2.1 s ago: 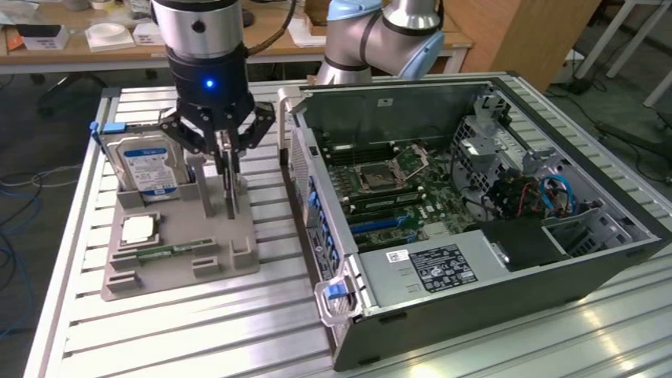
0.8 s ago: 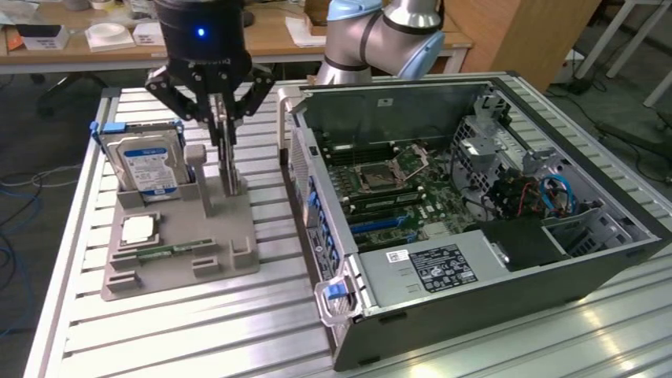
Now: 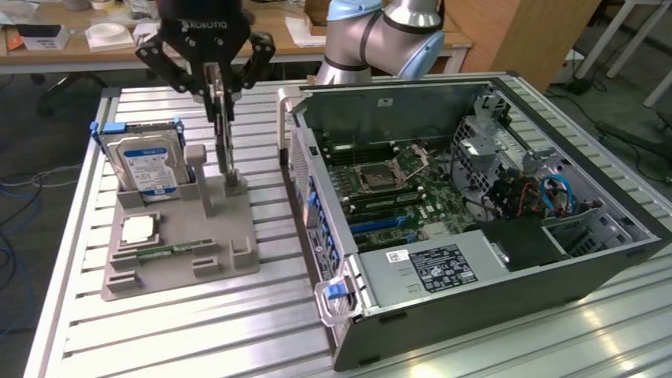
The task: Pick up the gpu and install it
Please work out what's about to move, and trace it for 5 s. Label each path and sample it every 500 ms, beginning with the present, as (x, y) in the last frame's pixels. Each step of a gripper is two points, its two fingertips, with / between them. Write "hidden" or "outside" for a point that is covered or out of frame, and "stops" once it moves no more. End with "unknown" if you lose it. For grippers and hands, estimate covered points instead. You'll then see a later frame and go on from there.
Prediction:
graphics card: (223, 125) (234, 115) (249, 108) (267, 105) (286, 101) (304, 98) (322, 96) (339, 93) (355, 90) (368, 87) (382, 85)
gripper: (229, 118)/(214, 119) (238, 106)/(224, 107) (258, 103)/(244, 104) (276, 100)/(263, 101) (294, 97)/(280, 97) (310, 93)/(297, 94) (326, 90)/(313, 91) (342, 88)/(329, 88) (357, 85)/(345, 86) (372, 83)/(360, 83) (387, 80)/(375, 81)

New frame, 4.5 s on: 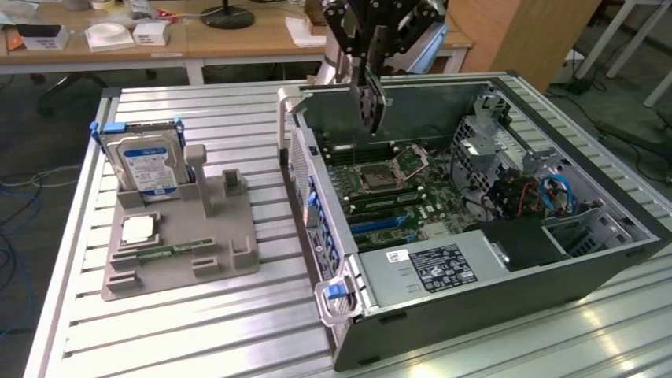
graphics card: (368, 87) (382, 85) (395, 82) (410, 80) (423, 78) (432, 77) stops
gripper: (372, 83)/(360, 83) (387, 80)/(375, 81) (401, 78)/(390, 78) (416, 76)/(404, 76) (430, 74)/(419, 74) (441, 72)/(430, 73) stops

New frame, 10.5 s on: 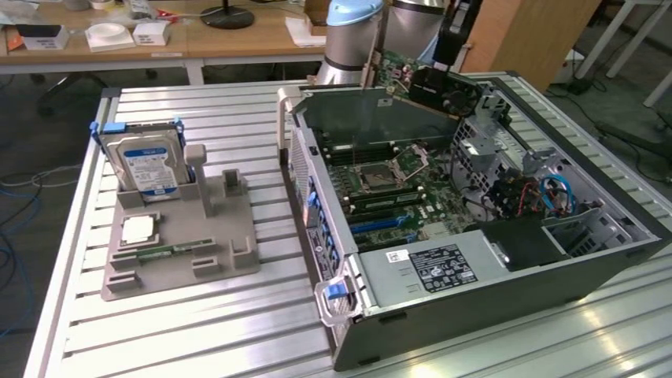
graphics card: (421, 83) (420, 84) (420, 85) (419, 86) (419, 87) (418, 87) (418, 88) (421, 90) (423, 94) (422, 100) (420, 105)
gripper: (436, 79)/(434, 84) (435, 79)/(434, 85) (434, 80)/(434, 86) (433, 80)/(434, 86) (432, 80)/(434, 87) (431, 80)/(434, 87) (431, 81)/(435, 88) (434, 82)/(438, 88) (435, 84)/(440, 91) (434, 90)/(438, 97) (432, 95)/(436, 102)

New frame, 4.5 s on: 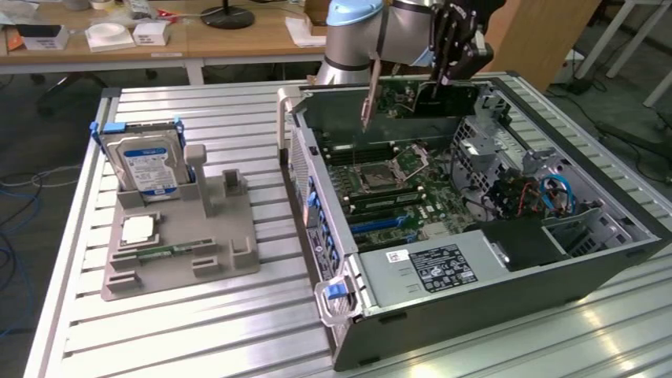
graphics card: (422, 100) (420, 105) (417, 109) (414, 113) (413, 116) (412, 120) (411, 124) (410, 129) (410, 136) (410, 143) (410, 149)
gripper: (434, 90)/(438, 97) (432, 95)/(436, 102) (429, 100)/(433, 107) (426, 103)/(430, 110) (423, 108)/(427, 115) (421, 113)/(425, 120) (422, 114)/(426, 122) (420, 119)/(425, 126) (420, 126)/(424, 133) (421, 134)/(426, 141) (421, 139)/(426, 146)

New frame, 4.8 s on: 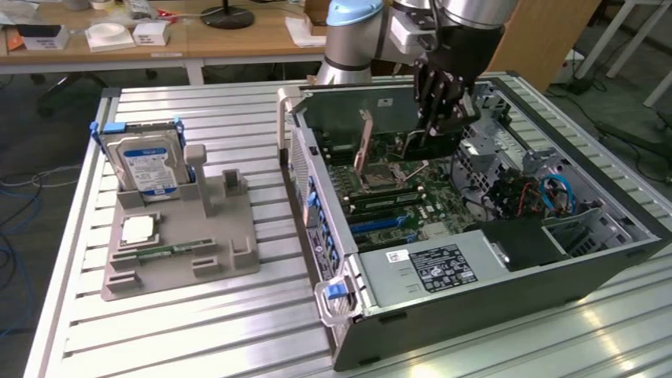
graphics card: (411, 147) (408, 152) (406, 156) (403, 161) (401, 165) (401, 168) (402, 172) (403, 175) (404, 178) (400, 182) (396, 186)
gripper: (421, 137)/(426, 144) (420, 142)/(425, 150) (419, 147)/(424, 154) (416, 152)/(421, 159) (411, 156)/(416, 164) (410, 159)/(415, 167) (411, 161)/(415, 169) (413, 164)/(417, 171) (415, 168)/(420, 176) (415, 172)/(420, 180) (407, 177)/(411, 184)

